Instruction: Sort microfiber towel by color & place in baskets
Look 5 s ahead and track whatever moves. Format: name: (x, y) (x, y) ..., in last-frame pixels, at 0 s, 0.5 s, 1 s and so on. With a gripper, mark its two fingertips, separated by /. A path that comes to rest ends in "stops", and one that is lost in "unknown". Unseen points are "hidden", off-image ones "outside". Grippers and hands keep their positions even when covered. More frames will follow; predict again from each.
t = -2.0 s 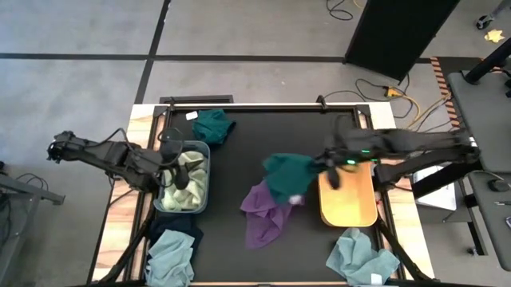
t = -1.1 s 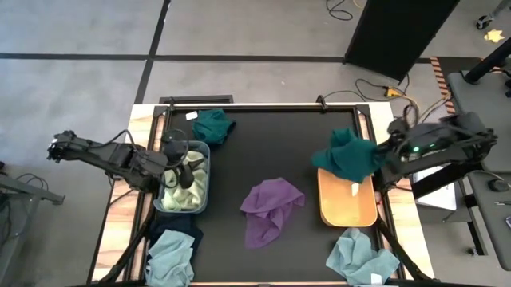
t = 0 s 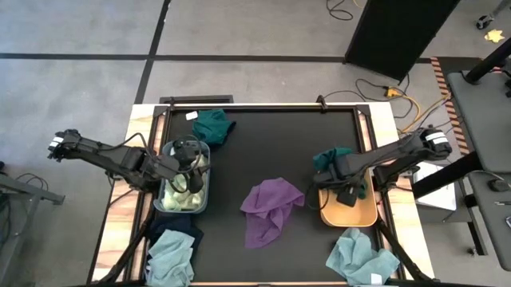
dark teal towel: (340, 171) (340, 178) (343, 184) (344, 185) (344, 184) (343, 184) (343, 184) (343, 184) (343, 184) (343, 181) (342, 179)
purple towel: (270, 210) (270, 210) (270, 210) (269, 212) (267, 213) (266, 214) (275, 205) (300, 196) (347, 185) (347, 204) (348, 204)
left gripper: (211, 165)/(201, 151) (213, 167)/(205, 152) (215, 167)/(207, 153) (219, 170)/(212, 156) (223, 174)/(218, 159) (228, 177)/(224, 162) (226, 184)/(224, 167) (225, 188)/(224, 171) (225, 188)/(224, 171) (226, 188)/(225, 171) (225, 184)/(225, 165)
right gripper: (315, 182)/(314, 176) (327, 175)/(327, 159) (323, 185)/(323, 169) (305, 192)/(305, 178) (284, 198)/(284, 188) (263, 204)/(262, 197) (279, 195)/(278, 189) (308, 186)/(307, 181) (356, 175)/(355, 171) (331, 199)/(329, 193) (328, 203)/(323, 183)

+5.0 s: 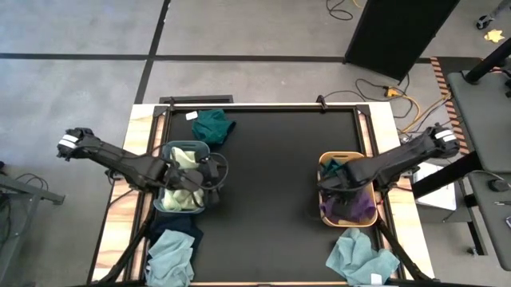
dark teal towel: (212, 127) (212, 127) (212, 127) (212, 127) (211, 127) (210, 127) (209, 127) (227, 128) (255, 129) (289, 142) (349, 169)
left gripper: (225, 184)/(225, 165) (221, 191)/(219, 172) (216, 199)/(214, 180) (214, 204)/(210, 184) (213, 202)/(210, 184) (212, 200)/(211, 182) (212, 198)/(211, 181) (212, 197)/(210, 179) (210, 195)/(208, 177) (209, 191)/(206, 173) (213, 188)/(208, 171)
right gripper: (328, 203)/(323, 183) (294, 185)/(292, 166) (259, 166)/(262, 149) (232, 145)/(236, 127) (217, 138)/(219, 121) (211, 136)/(212, 126) (211, 134)/(211, 129) (233, 131)/(234, 127) (268, 127)/(269, 123) (315, 135)/(316, 130) (372, 137)/(372, 133)

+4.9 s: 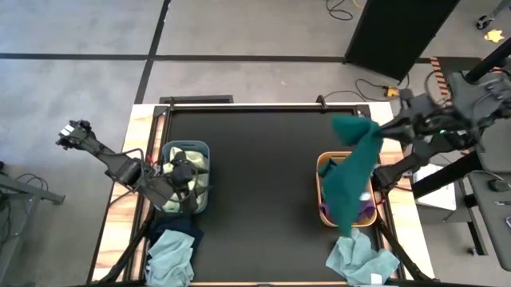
dark teal towel: (352, 169) (339, 168) (341, 171) (344, 174) (347, 177) (344, 178) (341, 179) stops
left gripper: (212, 187)/(208, 171) (216, 188)/(212, 173) (216, 188)/(212, 173) (216, 188)/(212, 173) (216, 188)/(212, 173) (216, 189)/(212, 173) (216, 189)/(212, 173) (212, 212)/(214, 194) (196, 236)/(200, 219) (169, 246)/(182, 231) (180, 250)/(184, 246)
right gripper: (376, 133)/(376, 129) (358, 155)/(358, 151) (340, 163)/(340, 158) (323, 171)/(323, 166) (306, 179)/(306, 174) (317, 180)/(316, 173) (328, 182)/(327, 173) (325, 184)/(323, 174) (332, 177)/(331, 160) (334, 179)/(333, 160) (329, 175)/(329, 159)

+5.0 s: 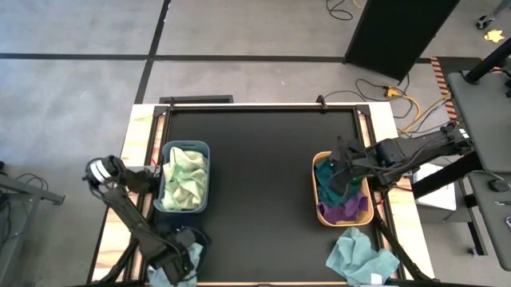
navy towel: (180, 238) (234, 215) (247, 204) (245, 201) (252, 193) (287, 161) (326, 174) (342, 186) stops
light blue towel: (176, 265) (222, 241) (239, 233) (241, 232) (245, 224) (246, 220) stops
left gripper: (180, 250)/(184, 246) (223, 225)/(226, 223) (233, 222)/(227, 212) (228, 229)/(212, 216) (229, 235)/(214, 220) (230, 236)/(216, 221) (230, 236)/(216, 221) (230, 236)/(216, 221) (231, 235)/(217, 219) (236, 234)/(222, 218) (251, 226)/(239, 206)
right gripper: (329, 175)/(329, 159) (294, 192)/(295, 172) (267, 203)/(269, 184) (255, 203)/(256, 194) (264, 193)/(264, 188) (304, 162)/(304, 157) (329, 175)/(329, 171) (331, 194)/(330, 189) (328, 196)/(325, 188) (323, 195)/(325, 178) (311, 218)/(317, 199)

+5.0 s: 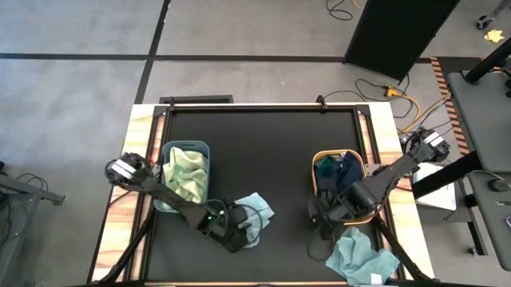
light blue towel: (248, 219) (255, 220) (240, 207) (225, 200) (209, 192) (193, 185) stops
light blue towel: (361, 259) (361, 259) (361, 259) (361, 259) (361, 259) (361, 259) (361, 259) (361, 259) (352, 258) (329, 255) (309, 243)
left gripper: (251, 226)/(239, 206) (252, 218)/(249, 214) (232, 202)/(229, 198) (221, 197)/(218, 193) (209, 193)/(206, 189) (198, 188)/(195, 184) (211, 196)/(209, 187) (224, 204)/(223, 190) (233, 209)/(232, 191) (236, 208)/(234, 189) (243, 206)/(240, 189)
right gripper: (311, 218)/(317, 199) (311, 222)/(317, 200) (309, 220)/(316, 199) (308, 222)/(315, 201) (307, 223)/(314, 202) (307, 225)/(313, 203) (319, 237)/(329, 218) (332, 249)/(346, 233) (334, 254)/(346, 243) (318, 251)/(324, 245) (307, 244)/(311, 238)

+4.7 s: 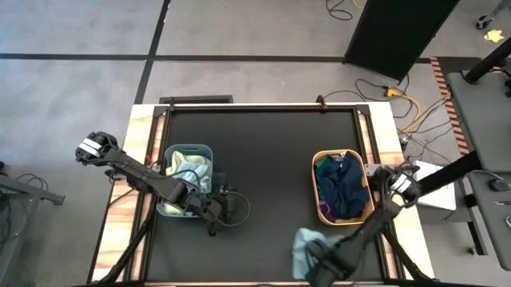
light blue towel: (319, 254) (302, 235) (285, 215) (268, 195) (259, 191) (251, 187) (198, 171) (192, 177) stops
left gripper: (237, 207)/(235, 189) (246, 204)/(244, 189) (255, 201)/(254, 189) (264, 199)/(263, 189) (255, 192)/(255, 185) (247, 185)/(246, 180) (202, 169)/(201, 165) (200, 180)/(199, 175) (202, 184)/(200, 173) (209, 187)/(209, 168) (212, 187)/(213, 169)
right gripper: (312, 250)/(315, 246) (303, 241)/(308, 233) (294, 233)/(300, 219) (284, 224)/(293, 206) (287, 230)/(296, 212) (290, 237)/(299, 218) (288, 234)/(297, 216) (285, 232)/(294, 215) (279, 223)/(288, 207) (269, 203)/(283, 188) (280, 175)/(290, 163)

